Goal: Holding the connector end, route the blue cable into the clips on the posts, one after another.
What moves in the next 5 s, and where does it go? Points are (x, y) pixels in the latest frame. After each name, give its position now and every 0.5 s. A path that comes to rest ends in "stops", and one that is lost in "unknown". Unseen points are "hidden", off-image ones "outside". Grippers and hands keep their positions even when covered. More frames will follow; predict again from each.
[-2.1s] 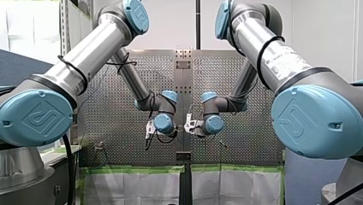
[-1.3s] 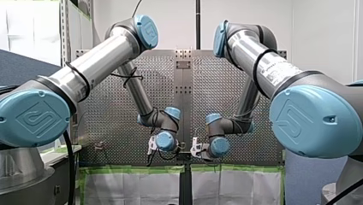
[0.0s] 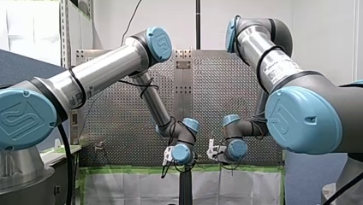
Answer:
blue cable with connector: (142, 102) (145, 101) (147, 101) (147, 101) (147, 101) (147, 101) (149, 102) (150, 102) stops
robot's left gripper: (194, 159) (192, 159) (199, 167) (210, 160) (212, 163) (217, 153) (217, 143) (219, 140) (215, 151) stops
robot's right gripper: (224, 160) (233, 148) (238, 144) (239, 145) (241, 146) (238, 143) (240, 145) (247, 146) (248, 149) (246, 149) (250, 149)

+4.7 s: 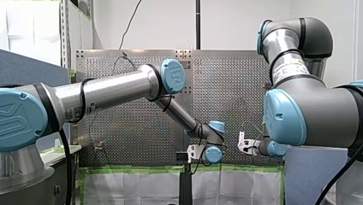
robot's left gripper: (212, 150) (214, 150) (216, 151) (216, 152) (220, 151) (221, 151) (219, 150) (220, 149) (218, 147) (218, 148) (217, 144)
robot's right gripper: (245, 149) (252, 148) (253, 146) (253, 144) (250, 144) (250, 143) (247, 139) (248, 140) stops

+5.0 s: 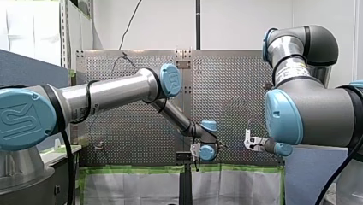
robot's left gripper: (217, 144) (217, 147) (215, 144) (212, 144) (210, 143) (210, 138) (211, 139) (210, 141) (212, 139) (213, 146) (218, 146)

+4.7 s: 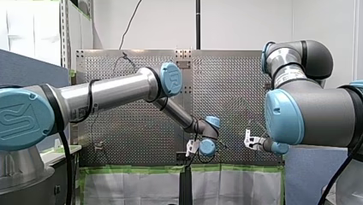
robot's left gripper: (212, 151) (221, 143) (226, 144) (228, 144) (225, 149) (226, 148) (226, 148) (225, 148) (234, 141) (232, 128) (227, 116)

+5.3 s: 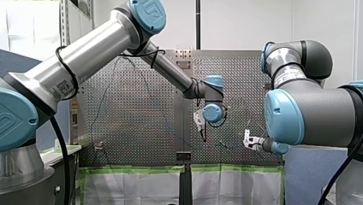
robot's left gripper: (223, 111) (217, 105) (205, 97) (194, 86) (186, 77) (179, 76) (174, 87) (166, 110) (161, 114) stops

